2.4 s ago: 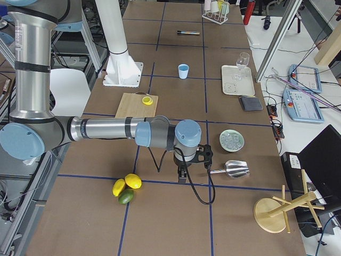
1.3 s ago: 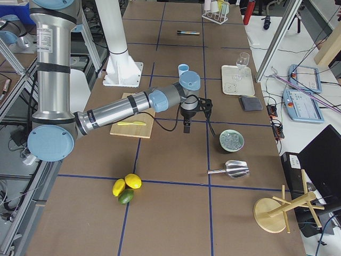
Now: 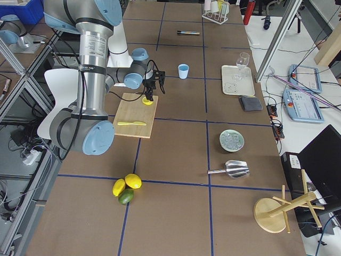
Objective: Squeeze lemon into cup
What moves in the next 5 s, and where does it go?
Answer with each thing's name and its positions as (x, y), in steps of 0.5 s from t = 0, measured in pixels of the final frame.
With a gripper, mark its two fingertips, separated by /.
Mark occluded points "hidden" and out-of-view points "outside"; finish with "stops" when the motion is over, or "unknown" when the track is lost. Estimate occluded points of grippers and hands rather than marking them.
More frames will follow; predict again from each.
robot's right gripper: (155, 90)/(152, 101) (154, 89)/(152, 99) (151, 91)/(150, 101) (150, 95)/(148, 105) stops

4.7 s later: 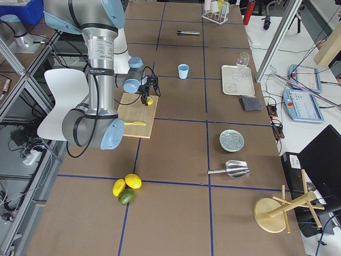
lemon slice: (148, 100) (148, 99) (149, 98) (151, 95) (152, 92) (155, 87) (163, 74) (170, 69) (177, 66) (185, 63) (186, 63)
robot's right gripper: (148, 97)/(147, 105) (148, 97)/(147, 105) (148, 98)/(147, 104) (148, 98)/(147, 103) (151, 95)/(150, 101) (154, 87)/(153, 92) (161, 73)/(160, 79) (175, 64)/(173, 69) (185, 59)/(183, 64) (188, 61)/(186, 65) (185, 63)/(183, 67)

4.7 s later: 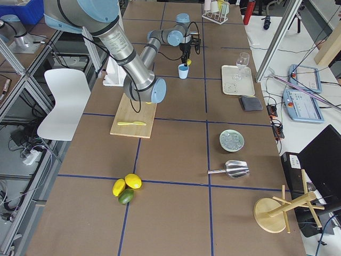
robot's left gripper: outside outside outside outside outside outside outside (194, 10)/(193, 15) (191, 22)/(189, 27) (191, 26)/(189, 30) (191, 28)/(189, 33)
robot's right gripper: (187, 62)/(185, 66) (184, 63)/(182, 68) (184, 64)/(182, 68) (184, 62)/(182, 69) (188, 58)/(185, 66) (194, 65)/(193, 75) (199, 80)/(200, 92) (200, 97)/(203, 112) (198, 105)/(201, 121) stops

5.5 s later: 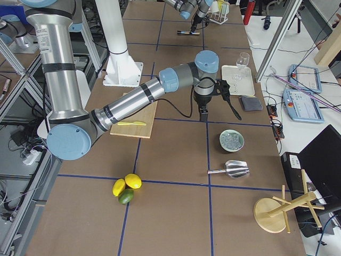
steel muddler with black tip: (188, 33) (188, 33) (189, 32) (195, 23) (202, 14) (203, 12) (196, 19) (195, 32) (196, 46) (193, 52) (190, 54)
robot's left gripper: (191, 29)/(189, 35) (190, 31)/(189, 35) (190, 32)/(190, 34) (195, 26)/(195, 27) (205, 12)/(204, 14) (206, 12)/(205, 14) (198, 18)/(197, 20) (191, 33)/(190, 34) (197, 46)/(196, 48) (196, 50)/(195, 51) (191, 53)/(190, 54)

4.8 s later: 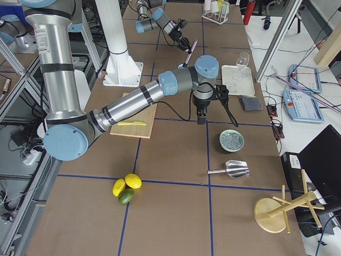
steel muddler with black tip: (190, 54) (189, 55) (189, 57) (189, 60) (189, 58) (189, 54) (189, 45) (188, 36) (187, 29) (182, 25) (179, 25)
robot's left gripper: (192, 52)/(191, 54) (191, 53)/(189, 54) (190, 54)/(189, 56) (191, 59)/(190, 61) (191, 59)/(189, 61) (191, 51)/(189, 53) (193, 42)/(191, 44) (195, 34)/(194, 36) (185, 30)/(185, 31) (181, 26)/(181, 28) (181, 23)/(181, 25)

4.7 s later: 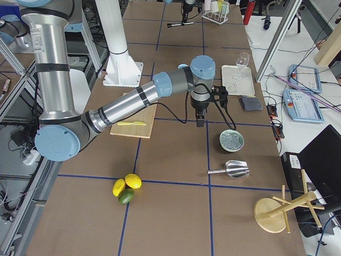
steel muddler with black tip: (180, 24) (179, 26) (179, 28) (180, 31) (182, 34) stops
robot's left gripper: (182, 24)/(182, 26) (180, 25)/(179, 27) (180, 29)/(179, 31) (181, 31)/(181, 33) (183, 34)/(183, 35) (185, 32)/(184, 36) (192, 23)/(192, 28) (202, 9)/(201, 14) outside/(201, 3) outside outside
robot's right gripper: (198, 109)/(199, 125) (198, 105)/(200, 121) (199, 104)/(201, 120) (199, 104)/(201, 121) (199, 104)/(201, 121) (199, 105)/(201, 121) (200, 105)/(202, 122) (199, 117)/(199, 133) (197, 134)/(198, 151) (195, 155)/(197, 174) (197, 156)/(198, 175)

